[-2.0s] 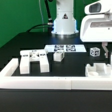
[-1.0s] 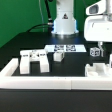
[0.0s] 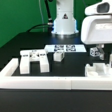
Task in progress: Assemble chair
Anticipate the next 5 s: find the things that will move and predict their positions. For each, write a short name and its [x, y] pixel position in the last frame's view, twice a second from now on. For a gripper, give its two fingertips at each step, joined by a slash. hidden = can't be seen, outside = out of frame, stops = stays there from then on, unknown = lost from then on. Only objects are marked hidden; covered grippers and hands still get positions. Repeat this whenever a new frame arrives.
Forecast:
gripper: [106, 58]/outside [109, 59]/outside outside outside outside outside [110, 56]/outside [108, 57]/outside [108, 58]/outside [108, 58]/outside outside

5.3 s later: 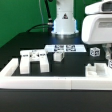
white chair seat: [100, 72] [100, 72] [96, 72] [93, 72] stops
white tagged chair leg: [111, 65] [111, 65] [109, 65] [105, 65] stops
gripper: outside [111, 58]/outside [105, 57]/outside [100, 55]/outside [96, 47]/outside [96, 47]/outside [70, 39]/[91, 40] [64, 39]/[85, 40] [49, 40]/[66, 40] [45, 42]/[63, 42] [47, 44]/[64, 44]

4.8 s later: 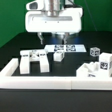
gripper: [45, 44]/[62, 44] [49, 44]/[66, 43] [50, 45]/[66, 45] [49, 46]/[64, 47] [49, 45]/[65, 46] [49, 47]/[64, 47] [49, 49]/[65, 50] [49, 53]/[64, 53] [49, 53]/[64, 54] [50, 54]/[65, 55] [52, 55]/[61, 55]

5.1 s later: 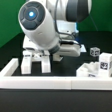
white tagged chair leg: [58, 55] [59, 51] [62, 38] [61, 37] [65, 36] [71, 35] [72, 35] [72, 35] [75, 35] [79, 38] [83, 43]
gripper: [53, 55]/[60, 55] [53, 54]/[60, 54] [56, 39]/[63, 40] [57, 36]/[64, 36] [65, 32]/[73, 33] [68, 33]/[75, 34] [70, 33]/[77, 34] [68, 34]/[76, 34] [71, 31]/[80, 31] [75, 33]/[84, 33] [77, 34]/[87, 34]

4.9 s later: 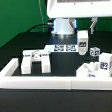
white tagged chair leg: [83, 42] [84, 44] [84, 47] [85, 51] [85, 52] [85, 54] [84, 57] [85, 59] [85, 60] [84, 60] [83, 61]
gripper: [77, 33]/[87, 33] [79, 34]/[89, 34] [78, 35]/[89, 35] [80, 39]/[90, 39] [79, 40]/[89, 41] [80, 43]/[90, 43] [79, 46]/[89, 46] [80, 49]/[89, 49] [80, 49]/[90, 50] [75, 50]/[95, 51] [72, 46]/[93, 47]

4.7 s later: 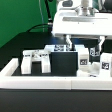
white chair seat: [94, 72] [94, 72] [94, 72] [94, 72] [94, 72] [94, 72] [92, 72] [91, 72] [92, 72] [94, 72] [96, 72]
white tagged chair leg: [106, 65] [106, 65] [106, 65] [106, 65] [106, 65] [106, 65] [104, 65] [103, 65] [104, 65] [107, 66] [108, 66]
white tagged chair leg: [83, 61] [83, 61] [83, 61] [83, 61] [83, 61] [83, 61] [82, 61] [81, 61] [81, 61] [82, 61] [83, 61]
gripper: [75, 50]/[96, 51] [71, 39]/[92, 41] [72, 41]/[94, 42] [74, 45]/[96, 44] [73, 46]/[95, 45] [71, 53]/[92, 51] [71, 55]/[91, 54] [76, 54]/[86, 54] [77, 55]/[87, 56] [81, 55]/[88, 57] [84, 55]/[89, 58]

